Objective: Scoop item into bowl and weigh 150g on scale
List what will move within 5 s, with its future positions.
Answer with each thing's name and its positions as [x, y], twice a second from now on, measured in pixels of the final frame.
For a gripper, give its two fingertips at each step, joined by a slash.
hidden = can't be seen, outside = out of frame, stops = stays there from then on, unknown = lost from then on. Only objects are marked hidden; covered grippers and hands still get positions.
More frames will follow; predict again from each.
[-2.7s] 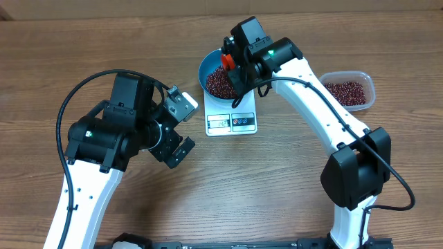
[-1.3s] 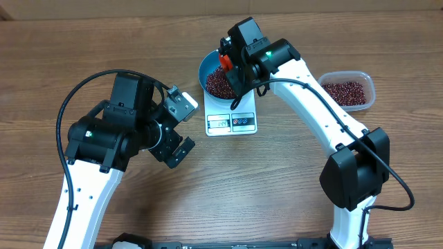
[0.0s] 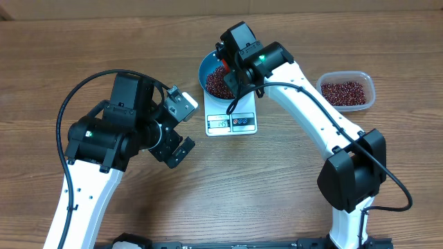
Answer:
red measuring scoop: [228, 65] [228, 65] hidden hidden [272, 46] [327, 43] [353, 59] [349, 72] [352, 80] hidden hidden
robot's right gripper: [243, 83]/[243, 83] [244, 83]/[244, 83] [247, 81]/[247, 81] [251, 78]/[251, 78] [271, 65]/[271, 65] [333, 72]/[333, 72] [352, 84]/[352, 84] [346, 90]/[346, 90] [358, 95]/[358, 95] [357, 100]/[357, 100] [352, 107]/[352, 107]

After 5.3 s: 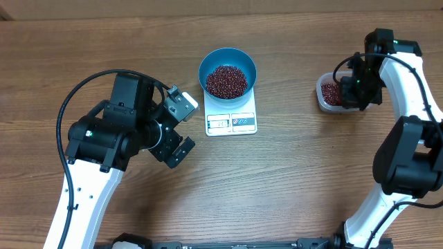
red measuring scoop: hidden hidden [345, 94] [345, 89] [327, 78] [278, 63] [247, 63] [237, 60] [239, 57] stops
robot's right gripper: [345, 109]/[345, 109] [336, 108]/[336, 108] [349, 110]/[349, 110] [347, 108]/[347, 108] [341, 94]/[341, 94] [284, 85]/[284, 85] [248, 85]/[248, 85] [249, 82]/[249, 82] [252, 77]/[252, 77] stops

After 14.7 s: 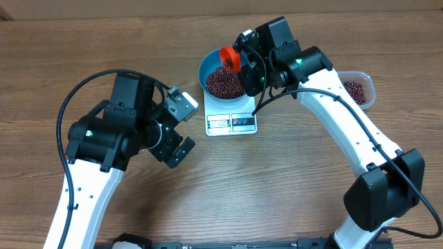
red measuring scoop: [231, 59] [230, 60] [229, 60] [229, 62] [264, 63] [320, 62] hidden hidden hidden [277, 51] [234, 60]
robot's right gripper: [244, 81]/[244, 81] [243, 82]/[243, 82] [241, 82]/[241, 82] [239, 84]/[239, 84] [263, 81]/[263, 81] [324, 83]/[324, 83] [360, 95]/[360, 95] [358, 93]/[358, 93] [342, 85]/[342, 85] [271, 74]/[271, 74] [248, 81]/[248, 81]

